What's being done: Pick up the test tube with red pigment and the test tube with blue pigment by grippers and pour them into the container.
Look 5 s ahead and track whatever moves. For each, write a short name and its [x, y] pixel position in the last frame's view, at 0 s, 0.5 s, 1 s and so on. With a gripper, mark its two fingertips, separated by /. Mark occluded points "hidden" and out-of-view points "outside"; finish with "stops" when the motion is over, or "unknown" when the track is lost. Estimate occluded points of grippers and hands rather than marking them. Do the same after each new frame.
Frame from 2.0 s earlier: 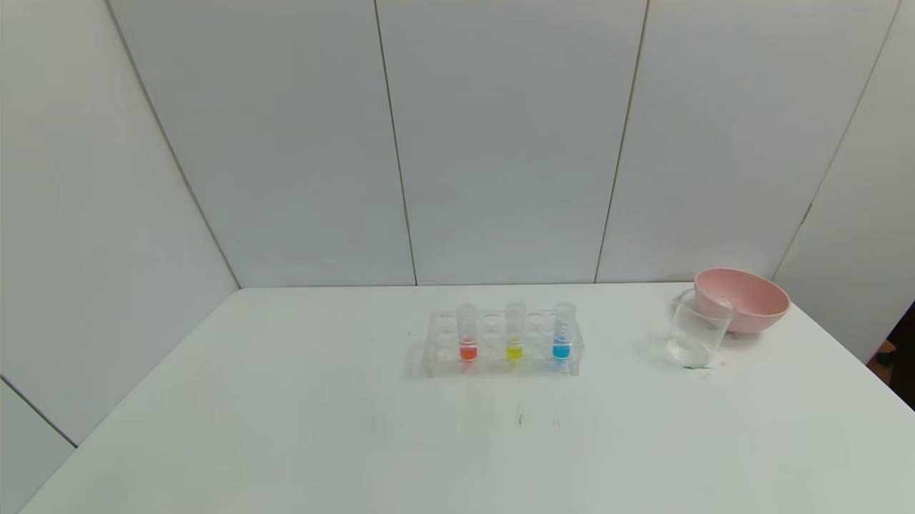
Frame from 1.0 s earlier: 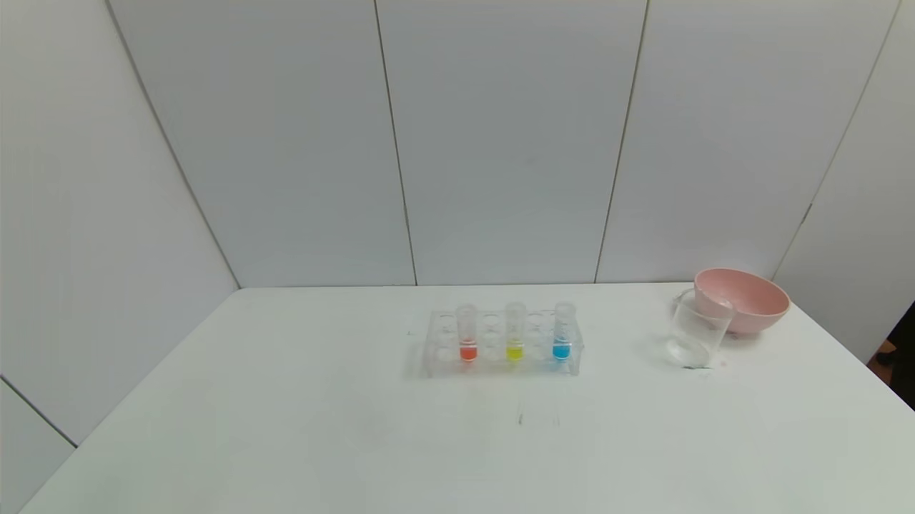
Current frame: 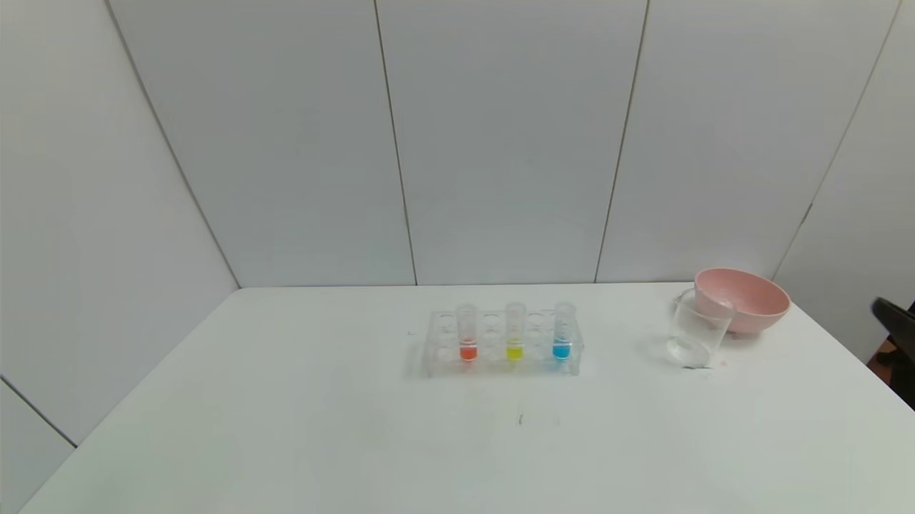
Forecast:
robot's right gripper: [904, 318]/outside [689, 269]/[764, 267] [550, 310]/[625, 300] [465, 341]/[544, 329] [439, 346]/[510, 335] [438, 322]/[501, 314] [437, 320]/[498, 312] [453, 317]/[483, 313] [460, 315]/[476, 313] [455, 297]/[473, 295] [455, 283]/[473, 281]

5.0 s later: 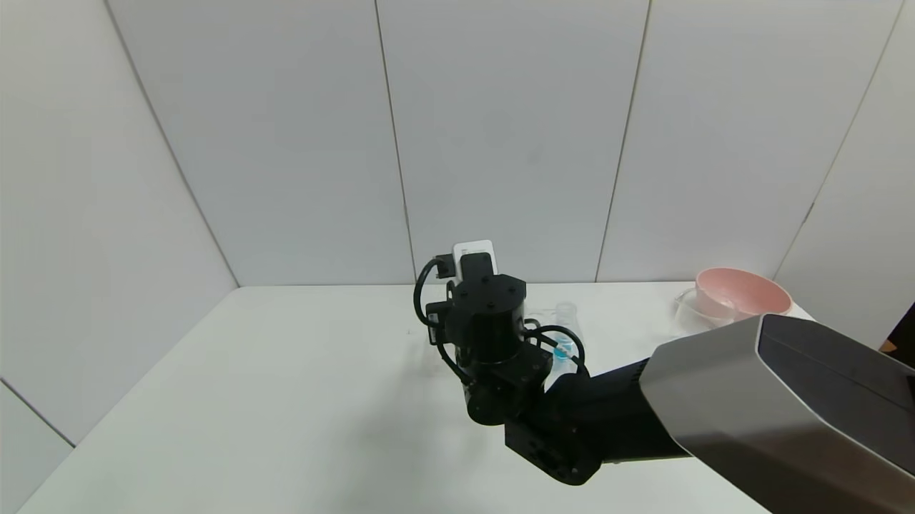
test tube with red pigment: hidden hidden hidden hidden [776, 339] [827, 315] [811, 283] [777, 278] [777, 281] [782, 289] [782, 297]
robot's right gripper: [455, 283]/[473, 281] [459, 286]/[477, 283] [487, 320]/[506, 313] [627, 330]/[643, 321] [786, 322]/[797, 314] [857, 292]/[869, 285] [815, 265]/[826, 258] [769, 265]/[778, 258] [764, 269]/[772, 259] [762, 276]/[769, 265] [761, 288]/[767, 277]

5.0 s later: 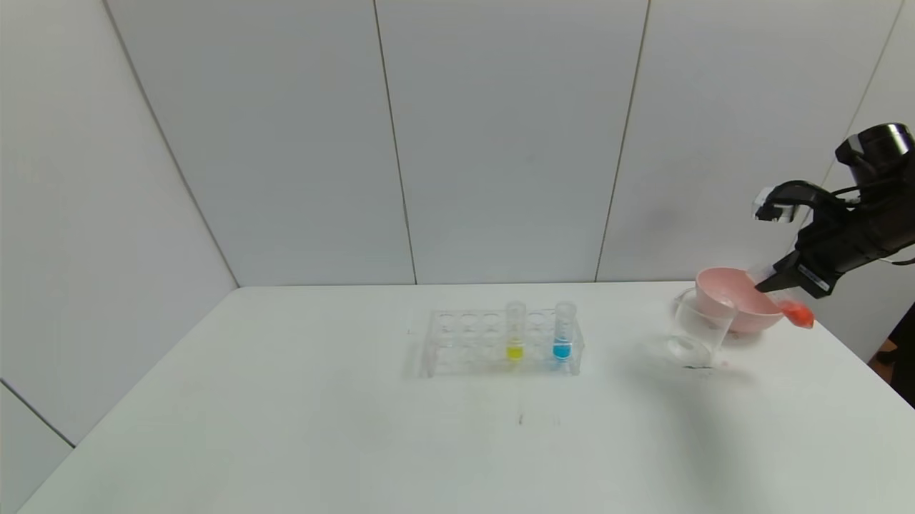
test tube with red pigment: [782, 297] [780, 304] [772, 304] [775, 301] [777, 295] [776, 284] [774, 272] [772, 262] [772, 261] [766, 253] [745, 242]
robot's right gripper: [761, 288]/[767, 277] [759, 300]/[764, 288] [749, 302]/[752, 289] [749, 303]/[751, 288] [753, 300]/[753, 285] [754, 297]/[751, 281] [756, 276]/[750, 260] [754, 274]/[746, 259] [752, 275]/[744, 259] [740, 267]/[735, 250] [703, 258]/[708, 244]

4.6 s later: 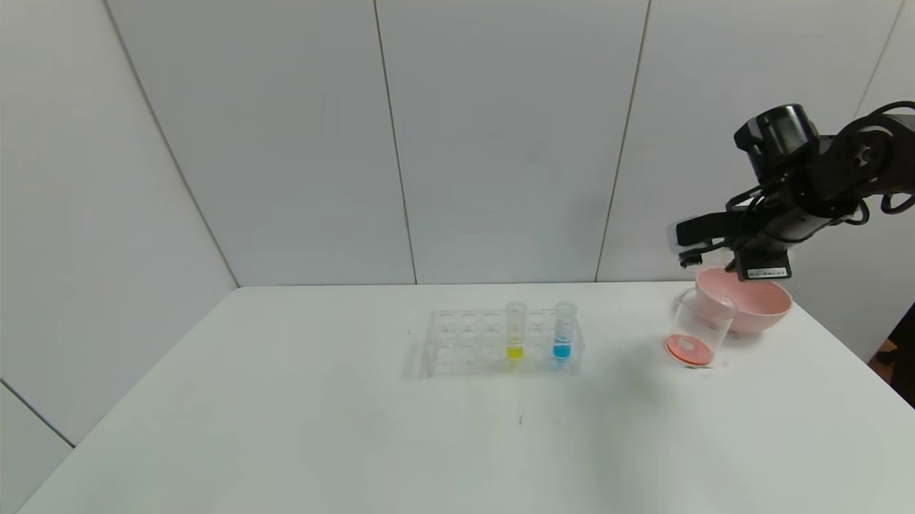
test tube with red pigment: [765, 251] [741, 239] [716, 227] [724, 241] [758, 273] [777, 279] [773, 260] [763, 262] [754, 277] [743, 295] [739, 304]
robot's right gripper: [731, 266]/[728, 250] [704, 252]/[711, 239] [705, 206]/[718, 199] [718, 219]/[734, 215] [754, 250]/[772, 248] [780, 258]/[798, 256] [776, 239]/[792, 238] [763, 245]/[778, 244] [753, 253]/[775, 252] [746, 247]/[788, 246] [745, 270]/[798, 268]

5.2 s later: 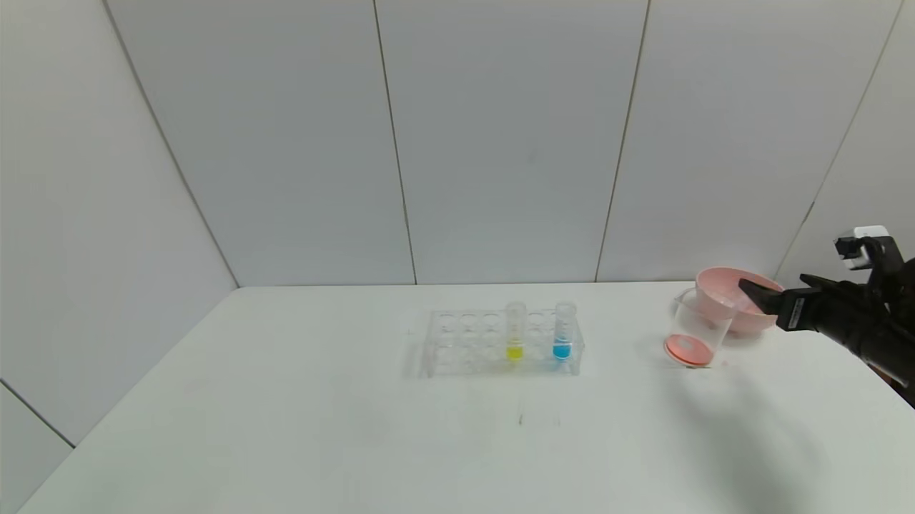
robot's right gripper: [744, 283]/[802, 279] [698, 312]/[771, 312] [610, 317]/[686, 314] [560, 325]/[629, 321] [545, 315]/[609, 314] [544, 308]/[605, 308] [543, 309]/[604, 309] [555, 311]/[590, 311] [564, 311]/[580, 311] [565, 303]/[582, 302] [571, 271]/[589, 270]

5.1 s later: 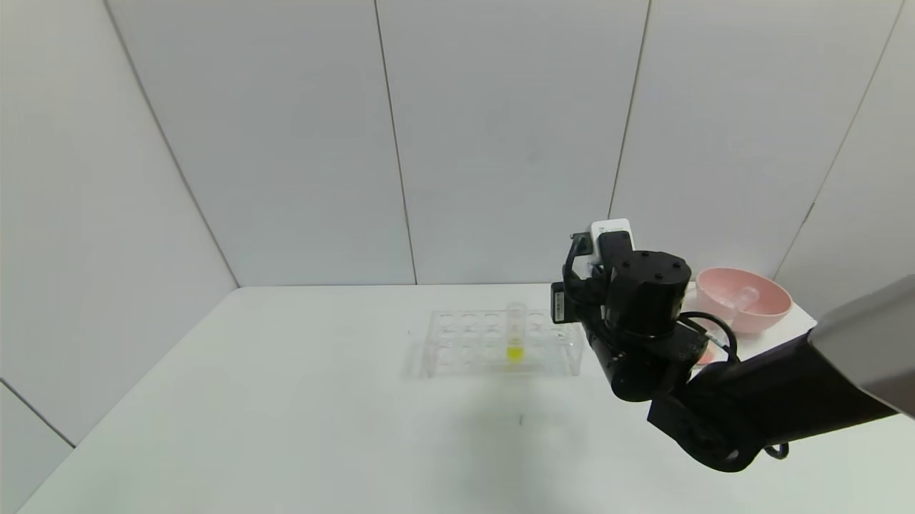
test tube with blue pigment: hidden hidden hidden [773, 306] [794, 295] [807, 282] [788, 279] [784, 280] [787, 282] [783, 284] [789, 289]
robot's right gripper: [571, 267]/[589, 266] [572, 257]/[590, 256] [588, 270]/[606, 268] [716, 279]/[731, 277] [816, 272]/[829, 268] [793, 267]/[804, 262] [780, 258]/[791, 254] [768, 269]/[778, 262] [763, 268]/[769, 256] [755, 278]/[760, 265] [757, 295]/[759, 280]

